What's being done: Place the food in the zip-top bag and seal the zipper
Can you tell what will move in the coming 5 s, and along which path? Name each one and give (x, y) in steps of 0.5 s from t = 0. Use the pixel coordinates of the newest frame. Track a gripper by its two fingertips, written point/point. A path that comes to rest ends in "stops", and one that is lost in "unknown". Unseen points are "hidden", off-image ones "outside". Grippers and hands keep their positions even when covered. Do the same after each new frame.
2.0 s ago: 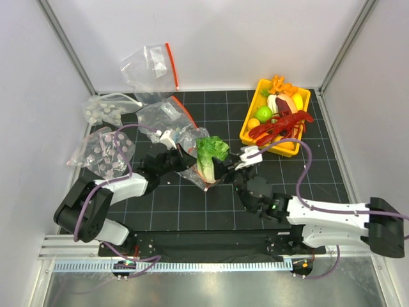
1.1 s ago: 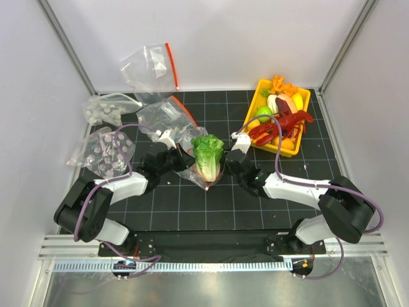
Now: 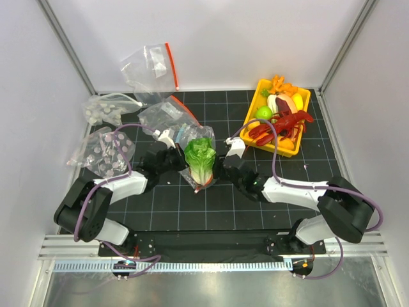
clear zip-top bag with orange zipper: (197, 158) (197, 158) (197, 158) (195, 156) (194, 150) (191, 148) (198, 143) (210, 140) (212, 151) (207, 153) (207, 150)
green lettuce head: (200, 160) (201, 161) (200, 161) (199, 156) (198, 141) (196, 139) (201, 135) (212, 136) (213, 152) (208, 156) (209, 153)
robot's left gripper: (194, 160)/(194, 160) (194, 160)/(194, 160) (194, 161)/(194, 161) (192, 158)/(193, 158) (185, 148)/(185, 148) (184, 148)/(184, 148) (185, 136)/(185, 136) (184, 138)/(185, 138) (187, 144)/(187, 144) (195, 147)/(195, 147) (186, 148)/(186, 148)
robot's right gripper: (213, 167)/(224, 165) (215, 167)/(225, 165) (211, 168)/(220, 166) (214, 163)/(214, 163) (222, 142)/(222, 142) (219, 140)/(219, 140) (228, 128)/(228, 128) (226, 131)/(226, 131) (225, 127)/(225, 127) (222, 143)/(222, 143) (212, 150)/(212, 150)

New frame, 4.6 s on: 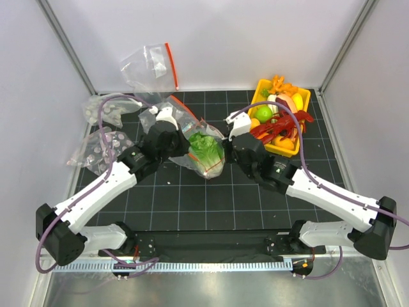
clear zip-top bag with orange zipper: (206, 150) (207, 150) (214, 152) (209, 157) (196, 159) stops
green lettuce head: (206, 153) (210, 154) (219, 159) (208, 169) (191, 170) stops
green apple: (263, 114) (263, 114) (263, 114) (263, 114) (263, 114) (263, 114) (263, 114) (263, 114) (263, 115) (256, 117) (238, 121)
robot's left gripper: (188, 142)/(189, 142) (207, 149)/(208, 149) (193, 142)/(194, 142) (193, 142)/(193, 142) (188, 145)/(188, 145) (187, 145)/(187, 145) (187, 145)/(187, 145) (188, 145)/(189, 145) stops
robot's right gripper: (223, 143)/(223, 143) (230, 142)/(230, 142) (221, 146)/(221, 146) (223, 145)/(223, 145) (217, 145)/(223, 143) (234, 132)/(251, 130) (248, 112)/(267, 115) (253, 103)/(273, 108) (255, 112)/(272, 116) (263, 103)/(277, 107) (245, 106)/(260, 110)

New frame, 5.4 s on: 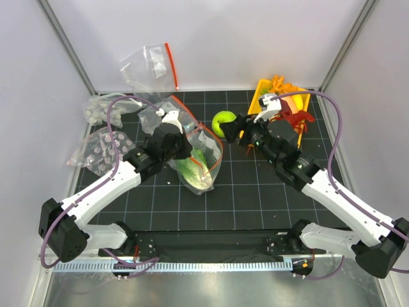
green apple: (224, 124) (208, 138) (209, 147) (210, 157) stops
red toy lobster: (282, 127) (282, 126) (282, 126) (282, 126) (282, 126) (282, 126) (282, 126) (282, 126) (279, 125) (277, 122) (274, 115)
robot's right gripper: (221, 124)/(237, 122) (205, 138)/(219, 131) (200, 142)/(217, 135) (218, 130)/(233, 127) (256, 120)/(269, 125) (282, 129)/(291, 139) (289, 137)/(296, 148) (298, 144)/(301, 156) (291, 141)/(295, 153) (295, 137)/(297, 145) (283, 130)/(285, 135)

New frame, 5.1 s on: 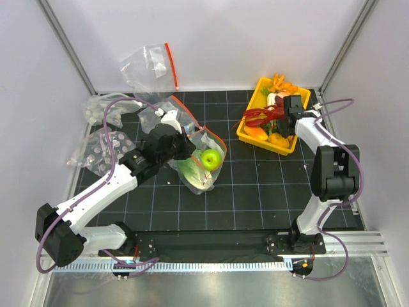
orange mango: (279, 141) (278, 141) (278, 141) (277, 140) hidden hidden (266, 131) (242, 134) (214, 147) (209, 159) (207, 160)
robot's right gripper: (280, 128)/(282, 132) (280, 123)/(285, 132) (272, 122)/(287, 129) (272, 131)/(290, 137) (269, 137)/(290, 141) (269, 137)/(287, 141) (268, 121)/(288, 126) (232, 129)/(250, 124) (200, 157)/(213, 144) (201, 151)/(218, 138) (215, 143)/(228, 136)

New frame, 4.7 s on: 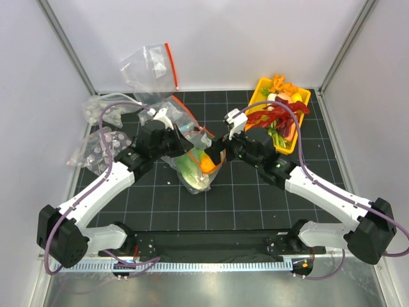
clear zip-top bag with orange zipper: (199, 161) (195, 159) (192, 160) (217, 155) (215, 159) (212, 160) (212, 160) (212, 160) (223, 165) (226, 167) (228, 167)
green lettuce head: (193, 170) (191, 168) (187, 167) (222, 166) (218, 169) (211, 170) (211, 170) (211, 171) (226, 175) (230, 177) (232, 176)
green apple: (208, 159) (203, 156) (200, 156) (221, 145) (211, 153) (207, 150) (208, 150) (210, 150) (219, 153) (221, 155) (221, 156)
orange mango: (209, 161) (205, 159) (201, 160) (221, 159) (224, 175) (218, 175) (218, 176) (217, 178) (224, 180) stops
robot's left gripper: (192, 145)/(193, 145) (184, 143)/(184, 143) (178, 143)/(178, 143) (195, 150)/(195, 150) (202, 154)/(202, 154) (201, 151)/(201, 151) (203, 152)/(204, 152) (205, 153)/(206, 153) (221, 161)/(222, 161) (214, 159)/(220, 159) (209, 155)/(221, 155)
robot's right gripper: (206, 150)/(223, 138) (217, 144)/(229, 140) (217, 148)/(217, 148) (238, 130)/(238, 130) (229, 149)/(230, 149) (222, 148)/(222, 148) (219, 148)/(230, 144) (225, 148)/(225, 148) (221, 151)/(221, 151) (219, 151)/(229, 147) (226, 146)/(240, 143)

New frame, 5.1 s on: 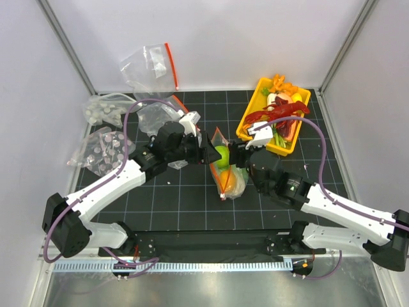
clear zip-top bag with orange zipper: (228, 167) (228, 167) (227, 168) (226, 170) (226, 171) (223, 176) (220, 180) (209, 180) stops
green lettuce head: (233, 175) (233, 175) (232, 175) (232, 176) (231, 177) (230, 180) (229, 183) (218, 182) stops
green apple: (221, 157) (221, 157) (220, 158) (221, 160) (222, 160) (227, 164) (230, 167) (221, 168) stops
orange mango: (227, 180) (227, 180) (224, 182) (222, 183) (221, 184) (215, 189) (202, 190) (190, 186) stops
robot's left gripper: (208, 155)/(221, 156) (207, 155)/(223, 156) (207, 155)/(224, 156) (210, 156)/(223, 156) (214, 156)/(214, 156) (224, 166)/(225, 166) (217, 163)/(217, 163) (210, 164)/(213, 169) (181, 146)/(202, 164) (164, 140)/(190, 147) (149, 140)/(175, 144)
robot's right gripper: (230, 144)/(243, 142) (239, 143)/(239, 143) (220, 150)/(220, 150) (219, 151)/(219, 151) (228, 147)/(228, 147) (248, 139)/(248, 139) (257, 137)/(257, 137) (248, 141)/(256, 140) (231, 149)/(250, 141) (211, 169)/(223, 149) (193, 179)/(194, 154)

